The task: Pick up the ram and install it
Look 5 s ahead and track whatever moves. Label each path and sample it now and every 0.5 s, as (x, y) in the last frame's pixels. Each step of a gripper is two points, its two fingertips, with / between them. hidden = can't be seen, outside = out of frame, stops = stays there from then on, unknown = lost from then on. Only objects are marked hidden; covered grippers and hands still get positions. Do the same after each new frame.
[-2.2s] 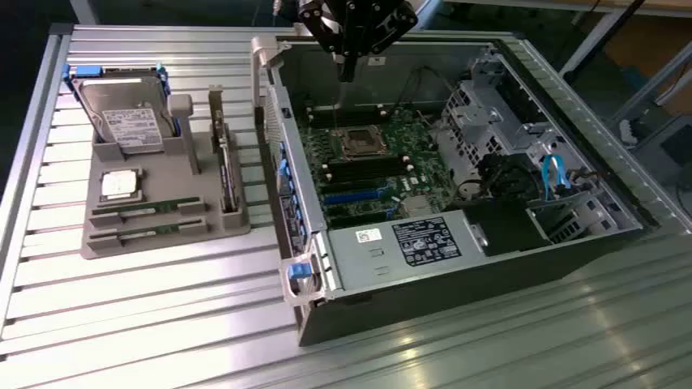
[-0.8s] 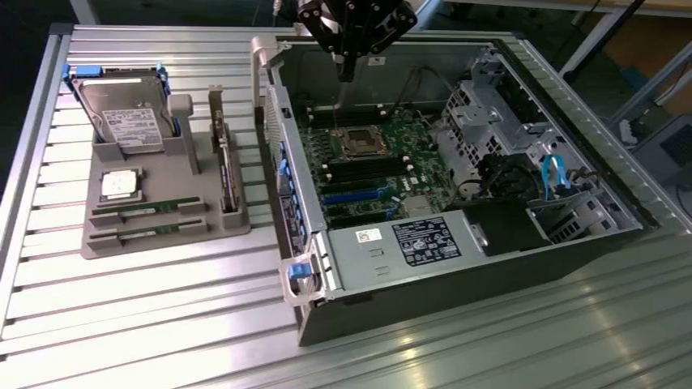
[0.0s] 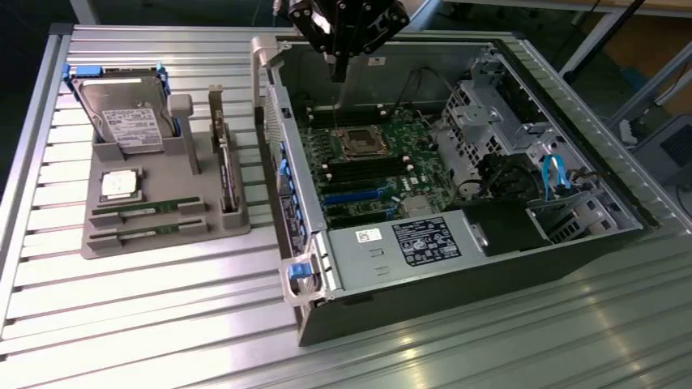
robot gripper: (335, 81)/(342, 81) (319, 82)/(325, 82) (305, 82)/(311, 82) (287, 83)/(293, 83) (271, 83)/(278, 83) (256, 84)/(262, 84) (236, 85)/(243, 85) (222, 85)/(229, 85) (216, 85)/(223, 85) (208, 86)/(216, 86) (202, 86)/(210, 86)

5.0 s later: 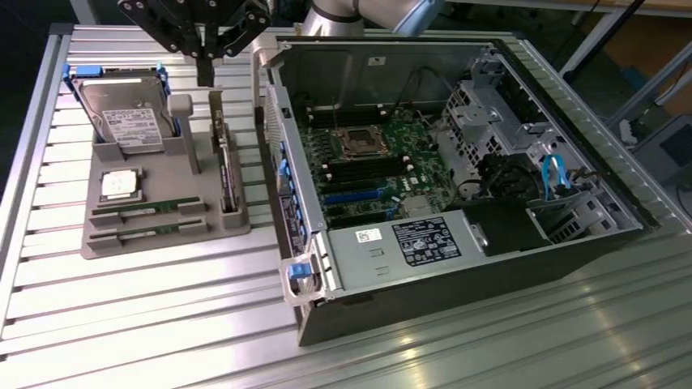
robot gripper: (202, 86)/(210, 86) (197, 86)/(205, 86) (191, 86)/(198, 86) (184, 86)/(191, 86) (176, 88)/(184, 88) (164, 88)/(172, 88) (152, 88)/(160, 88) (140, 88)/(148, 88) (128, 89)/(137, 88) (119, 90)/(127, 89) (117, 90)/(126, 89)

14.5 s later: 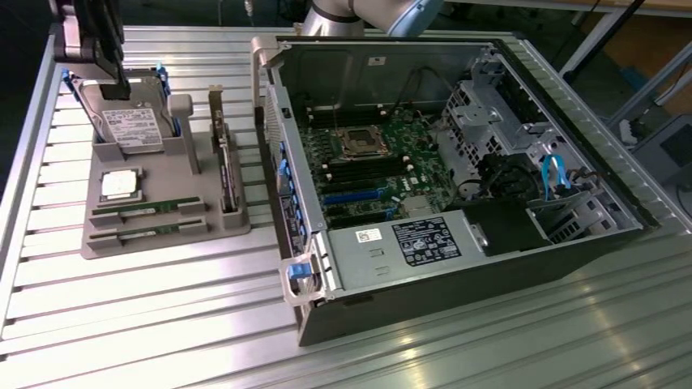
robot gripper: (116, 99)/(117, 94) (118, 103)/(119, 98) (119, 107)/(121, 102) (121, 110)/(122, 105) (122, 114)/(123, 108) (123, 117)/(124, 111) (123, 119)/(124, 113) (123, 121)/(124, 116) (123, 122)/(124, 117) (124, 125)/(125, 120) (125, 130)/(126, 124)

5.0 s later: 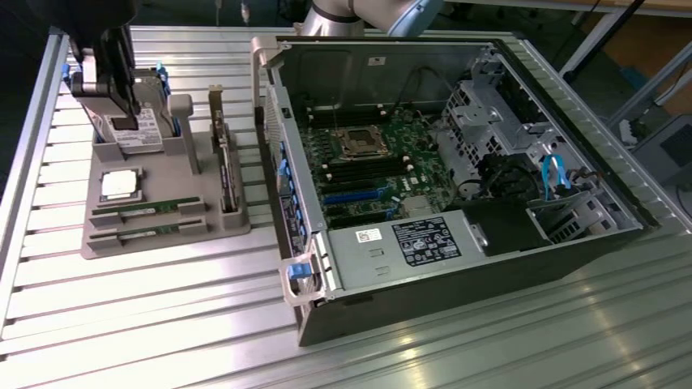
robot gripper: (125, 130)/(126, 124) (128, 136)/(129, 131) (131, 142)/(132, 137) (133, 146)/(134, 140) (135, 152)/(136, 147) (137, 156)/(138, 150) (137, 158)/(138, 152) (137, 160)/(138, 154) (137, 162)/(138, 156) (137, 165)/(138, 159) (137, 168)/(138, 163)

